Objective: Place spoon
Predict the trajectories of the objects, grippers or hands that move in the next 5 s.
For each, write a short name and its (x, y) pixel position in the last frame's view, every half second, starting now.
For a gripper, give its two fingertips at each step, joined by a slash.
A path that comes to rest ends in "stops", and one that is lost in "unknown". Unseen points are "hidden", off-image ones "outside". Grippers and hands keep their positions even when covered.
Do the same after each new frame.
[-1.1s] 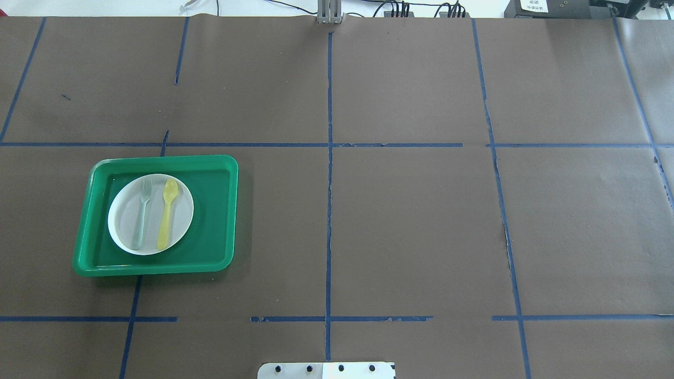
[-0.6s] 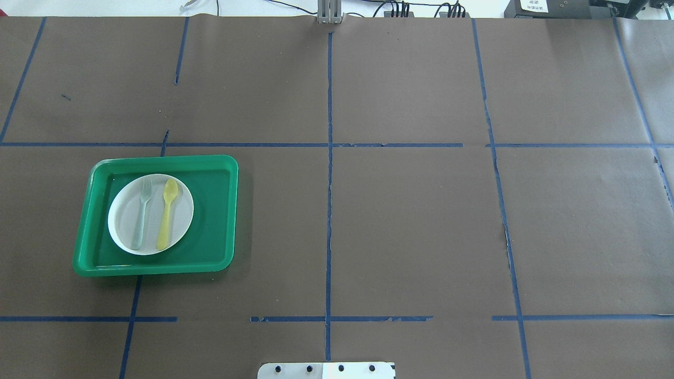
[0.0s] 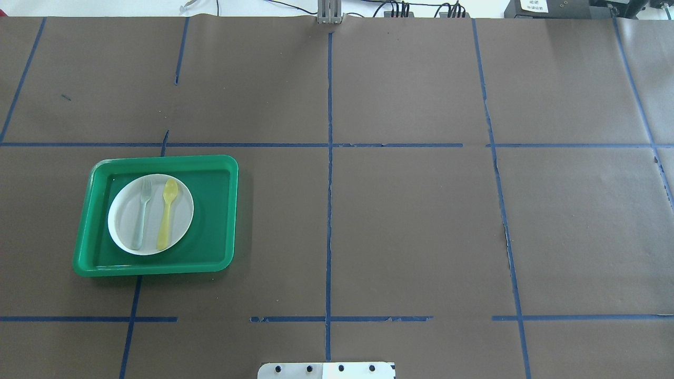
yellow plastic spoon: (167, 215) (167, 215) (167, 215) (167, 215) (167, 215) (166, 215) (167, 204) (179, 192) (194, 196) (204, 206) (205, 207)
robot's left gripper: outside/(31, 150) (105, 173)/(145, 176) (142, 196)/(165, 198) (150, 210)/(170, 212) (156, 212)/(174, 213) (162, 213)/(169, 214) (160, 202)/(166, 202) (183, 191)/(189, 191) (197, 205)/(206, 205) (171, 183)/(206, 182) (39, 125)/(84, 135)

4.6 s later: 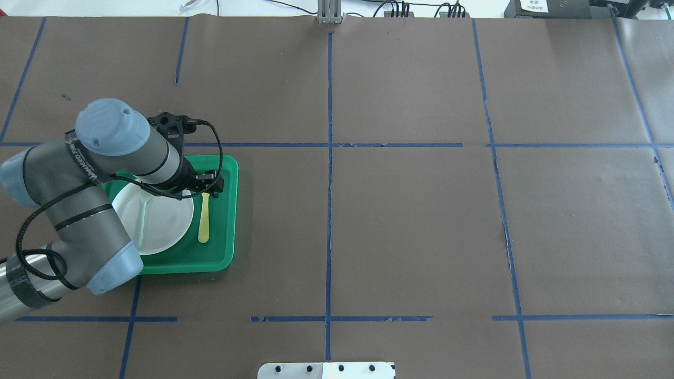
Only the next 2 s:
robot's left gripper: (159, 175)/(197, 175) (12, 118)/(57, 129) outside outside outside

